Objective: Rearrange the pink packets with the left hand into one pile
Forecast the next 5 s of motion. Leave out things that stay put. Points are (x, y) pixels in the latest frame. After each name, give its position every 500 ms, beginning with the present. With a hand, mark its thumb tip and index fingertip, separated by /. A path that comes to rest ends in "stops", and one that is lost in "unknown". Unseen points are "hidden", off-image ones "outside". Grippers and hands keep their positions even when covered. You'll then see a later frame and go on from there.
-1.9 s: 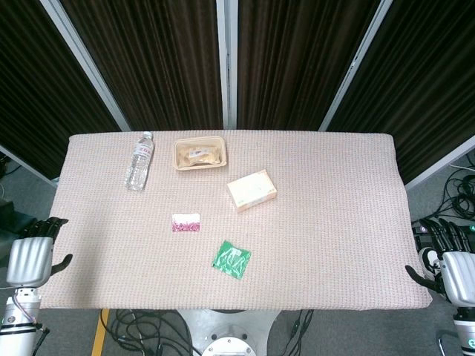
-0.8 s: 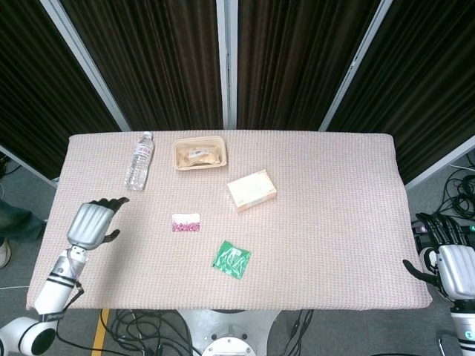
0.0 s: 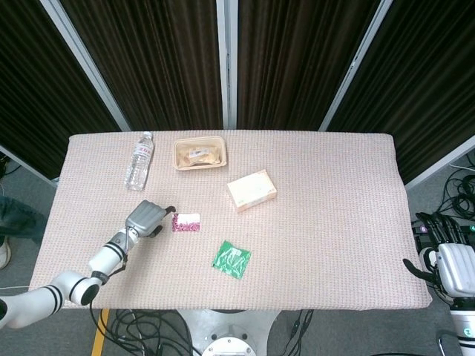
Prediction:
pink patterned packet: (186, 222) (186, 222) (187, 225) (190, 238) (191, 251) stops
pink patterned packet: (186, 222) (186, 222) (187, 225) (189, 228) (189, 230) (189, 230) (188, 230) (170, 230) (157, 231) stops
left robot hand: (161, 227)/(175, 211) (167, 230)/(181, 215) (168, 236)/(182, 219) (170, 246)/(184, 231) (173, 252)/(187, 240) (174, 240)/(189, 225) (183, 240)/(197, 227) (167, 241)/(180, 227) (150, 240)/(162, 226) (168, 237)/(181, 214) (177, 235)/(187, 210)
right robot hand: (403, 260)/(416, 214) (406, 261)/(419, 215) (407, 261)/(420, 216) (408, 263)/(422, 217) (410, 263)/(424, 217) (410, 263)/(425, 217) (410, 263)/(426, 218) (410, 263)/(425, 217) (409, 263)/(424, 217) (411, 264)/(426, 218) (412, 264)/(428, 219)

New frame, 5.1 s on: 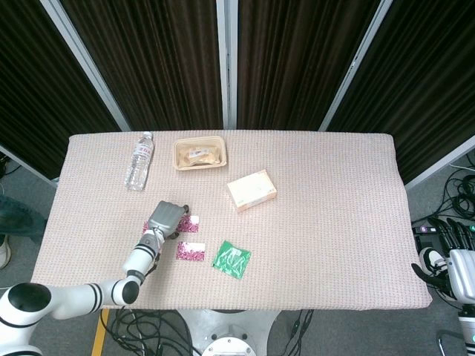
pink patterned packet: (186, 224) (186, 224) (187, 226) (189, 235) (189, 245) (191, 249) stops
left robot hand: (178, 234)/(188, 210) (179, 234)/(188, 211) (180, 236)/(190, 213) (181, 244)/(191, 221) (180, 255)/(190, 232) (182, 259)/(193, 235) (183, 260)/(194, 237) (182, 258)/(191, 233) (156, 241)/(163, 217) (150, 241)/(157, 217) (151, 240)/(158, 218)

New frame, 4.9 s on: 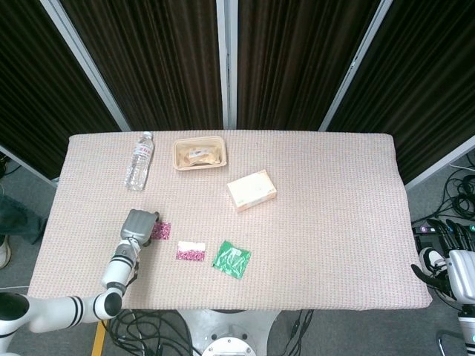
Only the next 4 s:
pink patterned packet: (157, 231) (158, 230) (171, 240) (185, 250) (191, 251) stops
left robot hand: (151, 240)/(158, 218) (151, 239)/(158, 217) (163, 248)/(171, 225) (176, 259)/(185, 235) (183, 260)/(191, 236) (185, 260)/(194, 236) (187, 260)/(196, 236) (185, 259)/(195, 232) (142, 225)/(145, 198)

